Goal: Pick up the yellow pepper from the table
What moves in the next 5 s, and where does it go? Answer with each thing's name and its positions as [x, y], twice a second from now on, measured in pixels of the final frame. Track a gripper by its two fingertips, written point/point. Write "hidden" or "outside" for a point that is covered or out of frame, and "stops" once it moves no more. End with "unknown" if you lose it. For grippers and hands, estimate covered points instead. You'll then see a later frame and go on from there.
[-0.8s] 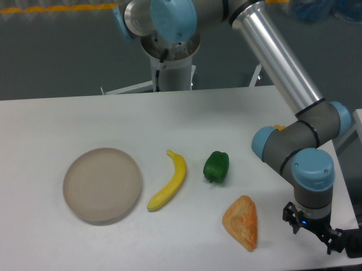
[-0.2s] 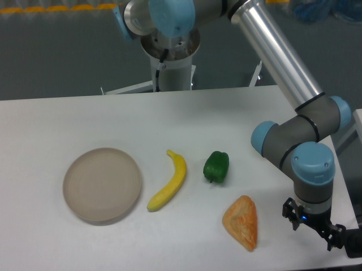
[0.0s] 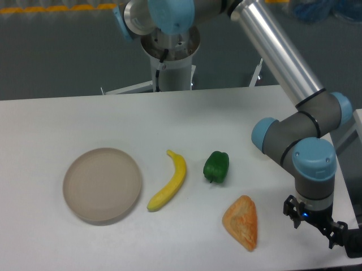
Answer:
yellow pepper: hidden [278, 141] [278, 141] [278, 141] [278, 141] [278, 141] [277, 141] [277, 141] [280, 146] [279, 154] [275, 156]
gripper: [334, 245]/[301, 226] [339, 230]/[304, 212] [333, 168]/[300, 153] [325, 132]/[295, 119] [306, 133]/[279, 120] [293, 133]/[268, 119] [290, 136]/[266, 122] [286, 135]/[272, 128] [292, 135]/[281, 130] [288, 152]/[275, 146] [284, 148]/[271, 141]

